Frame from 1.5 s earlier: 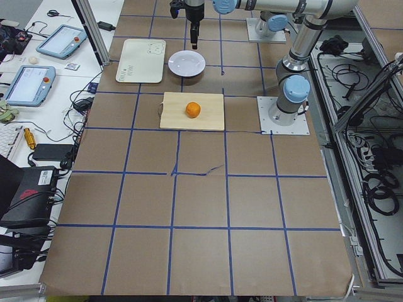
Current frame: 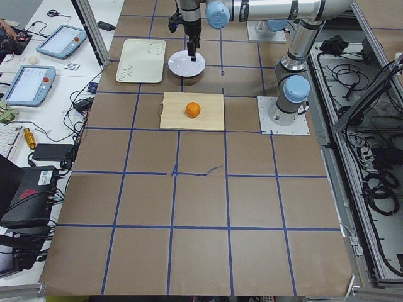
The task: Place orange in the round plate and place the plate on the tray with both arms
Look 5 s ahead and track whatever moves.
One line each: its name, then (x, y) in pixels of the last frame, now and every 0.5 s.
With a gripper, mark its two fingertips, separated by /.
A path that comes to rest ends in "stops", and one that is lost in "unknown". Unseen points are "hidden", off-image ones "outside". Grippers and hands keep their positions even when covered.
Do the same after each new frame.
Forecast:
orange: (193, 109) (193, 109) (193, 109) (193, 109) (191, 107) (189, 94) (187, 74) (189, 66) stops
robot's left gripper: (194, 61)/(198, 49) (189, 88)/(196, 77) (184, 104)/(193, 94) (189, 113)/(199, 103) (192, 114)/(199, 106) (184, 100)/(188, 91) (189, 79)/(190, 70) (193, 69)/(192, 60) (192, 69)/(190, 60) (187, 62)/(185, 50) (189, 44)/(188, 32)
robot's right gripper: outside outside outside outside outside outside outside outside outside outside (183, 4)/outside

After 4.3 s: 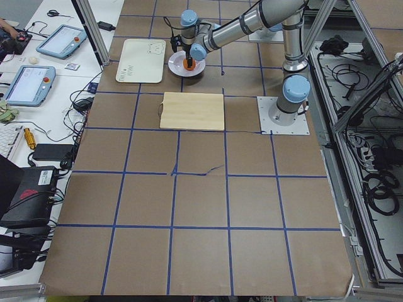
orange: (189, 64) (189, 64) (188, 64) (188, 64) (188, 64) (188, 64) (188, 64) (189, 65) (187, 66) (179, 63) (170, 61)
round white plate: (186, 64) (186, 64) (186, 64) (186, 64) (186, 64) (186, 64) (186, 64) (186, 64) (185, 64) (180, 61) (175, 57)
robot's left gripper: (190, 67)/(188, 55) (187, 51)/(186, 38) (194, 40)/(195, 27) (197, 44)/(200, 31) (192, 44)/(195, 32) (190, 45)/(193, 32) (189, 45)/(192, 33) (189, 47)/(192, 35) (187, 46)/(190, 34) stops
robot's right gripper: outside outside (184, 19)/(186, 16) (187, 39)/(189, 37) (188, 50)/(190, 48) (189, 54)/(192, 52) (190, 57)/(192, 55) (189, 59)/(191, 57) (190, 59)/(190, 59) (188, 58)/(188, 58) (180, 52)/(180, 52)

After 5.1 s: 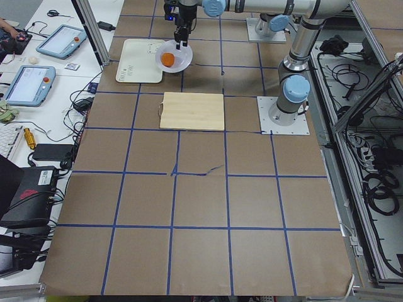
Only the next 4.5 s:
orange: (167, 60) (158, 52) (136, 53) (133, 56) (136, 56) (138, 56) stops
round white plate: (174, 56) (157, 48) (140, 50) (139, 53) (140, 54) stops
robot's right gripper: (178, 50)/(179, 50) (163, 42)/(163, 42) (144, 44)/(145, 44) (144, 46)/(145, 46) (147, 48)/(149, 48) (145, 34)/(151, 32) (158, 13)/(162, 7) outside outside outside

